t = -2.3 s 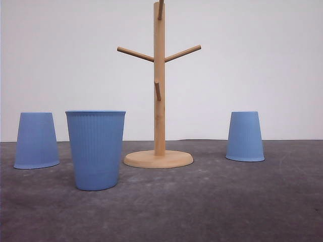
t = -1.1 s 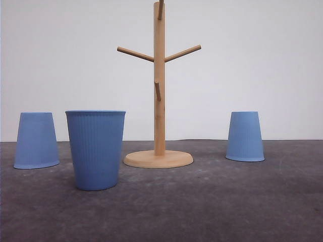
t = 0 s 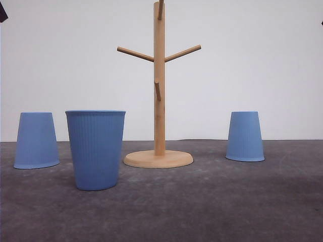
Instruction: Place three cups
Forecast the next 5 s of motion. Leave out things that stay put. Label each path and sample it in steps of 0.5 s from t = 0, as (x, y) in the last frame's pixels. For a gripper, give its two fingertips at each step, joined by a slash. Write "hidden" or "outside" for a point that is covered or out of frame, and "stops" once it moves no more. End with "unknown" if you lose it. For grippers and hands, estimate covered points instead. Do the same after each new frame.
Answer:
blue ribbed cup: (37, 141) (37, 141) (37, 141) (37, 141) (37, 141) (38, 141) (48, 113) (58, 83) (76, 58) (80, 39) (94, 40)
left gripper: (8, 18)/(2, 22) (18, 35)/(1, 42) (39, 70)/(2, 80) (52, 96)/(8, 106) (56, 115)/(17, 122) (56, 125)/(23, 130) (61, 94)/(29, 103) (67, 62)/(36, 75) (79, 36)/(53, 54) (80, 16)/(59, 39) (91, 16)/(74, 42)
right gripper: outside (319, 18)/(322, 23) (316, 15)/(321, 20) (316, 15)/(321, 20) (316, 15)/(321, 20) (316, 15)/(321, 20) (316, 15)/(321, 20) (316, 15)/(321, 20) (316, 15)/(321, 20) (313, 9)/(318, 14) (312, 7)/(316, 12)

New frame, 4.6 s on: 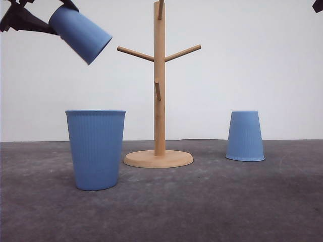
blue ribbed cup: (80, 34) (99, 42) (117, 50) (123, 57) (125, 61) (125, 64) stops
left gripper: (79, 12)/(60, 35) (96, 18)/(80, 44) (113, 27)/(99, 53) (119, 33)/(104, 61) (121, 31)/(102, 64) (105, 39)/(86, 73) (65, 38)/(43, 63) (34, 44)/(7, 64) (26, 46)/(0, 66) (26, 47)/(0, 66) (23, 49)/(0, 68)
right gripper: (312, 7)/(316, 12) (312, 7)/(316, 12) (312, 7)/(316, 12) (312, 7)/(316, 12) (312, 7)/(316, 12) (312, 7)/(316, 12) (312, 7)/(316, 12) (308, 17)/(317, 22) (269, 60)/(303, 64) (231, 88)/(267, 85) (229, 107)/(263, 105)

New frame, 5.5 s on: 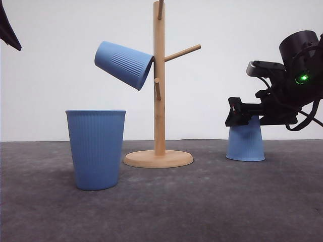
blue ribbed cup: (245, 137) (245, 137) (246, 137) (253, 111) (259, 53) (248, 28) (227, 40) (205, 52) (197, 55) (191, 56) (191, 59)
right gripper: (227, 125)/(258, 124) (227, 125)/(257, 123) (228, 126)/(256, 124) (234, 101)/(263, 100) (245, 37)/(273, 49) (240, 7)/(264, 29) (220, 20)/(241, 44) (199, 32)/(219, 59) (191, 35)/(211, 61) (185, 38)/(205, 63) (195, 35)/(214, 61)

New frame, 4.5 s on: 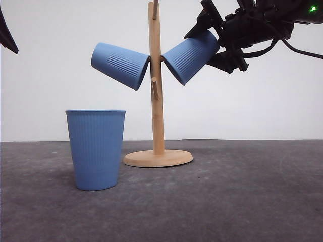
blue ribbed cup: (190, 56) (191, 59) (192, 61) stops
blue ribbed cup: (96, 149) (96, 149) (96, 149) (96, 149) (96, 149) (96, 149) (96, 149) (91, 148) (113, 99) (136, 49) (156, 10)
left gripper: (17, 53)/(0, 72) (17, 53)/(0, 72) (17, 53)/(0, 72) (16, 56)/(0, 75) (23, 62)/(3, 83) (48, 68)/(12, 95) (91, 110)/(52, 130) (69, 134)/(65, 137) (91, 95)/(88, 99) (113, 56)/(111, 60) (132, 24)/(131, 29)
right gripper: (184, 38)/(205, 64) (196, 35)/(215, 61) (207, 33)/(225, 59) (239, 33)/(260, 53) (278, 44)/(307, 54) (283, 66)/(313, 76) (283, 66)/(313, 76) (287, 70)/(318, 80) (257, 45)/(280, 61) (226, 20)/(242, 43) (199, 0)/(210, 29)

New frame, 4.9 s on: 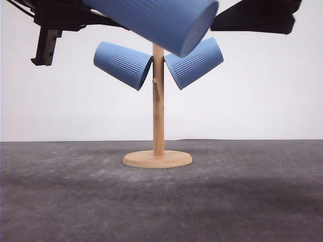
blue ribbed cup: (154, 10) (167, 8) (175, 7) (191, 11) (194, 10) (158, 4) (156, 20) (162, 40) (155, 59) (154, 74) (160, 82)
left gripper: (130, 24)/(129, 29) (138, 21)/(137, 26) (142, 17)/(141, 25) (134, 9)/(126, 41) (104, 7)/(85, 60) (65, 8)/(49, 54) (58, 0)/(45, 35) stops
right gripper: (202, 0)/(211, 28) (188, 0)/(205, 33) (180, 2)/(203, 38) (198, 3)/(223, 42) (207, 1)/(229, 34) (171, 0)/(181, 14) (157, 0)/(162, 30) (154, 5)/(166, 54) (144, 28)/(157, 74) (143, 47)/(154, 88) (149, 56)/(159, 96)

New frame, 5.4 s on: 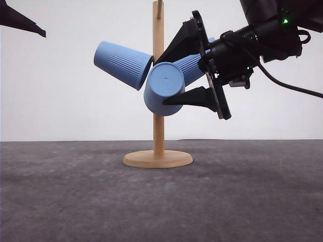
blue ribbed cup: (164, 89) (159, 94) (155, 99) stops
left gripper: (58, 0)/(46, 35) (58, 0)/(46, 35) (58, 0)/(46, 35) (55, 2)/(42, 38) (35, 25)/(18, 56) (17, 48)/(2, 69) outside outside outside outside outside
right gripper: (153, 64)/(163, 103) (152, 65)/(160, 104) (150, 62)/(157, 103) (161, 51)/(172, 96) (250, 52)/(280, 77) (281, 59)/(311, 61) (288, 60)/(307, 60) (296, 58)/(302, 60) outside outside outside

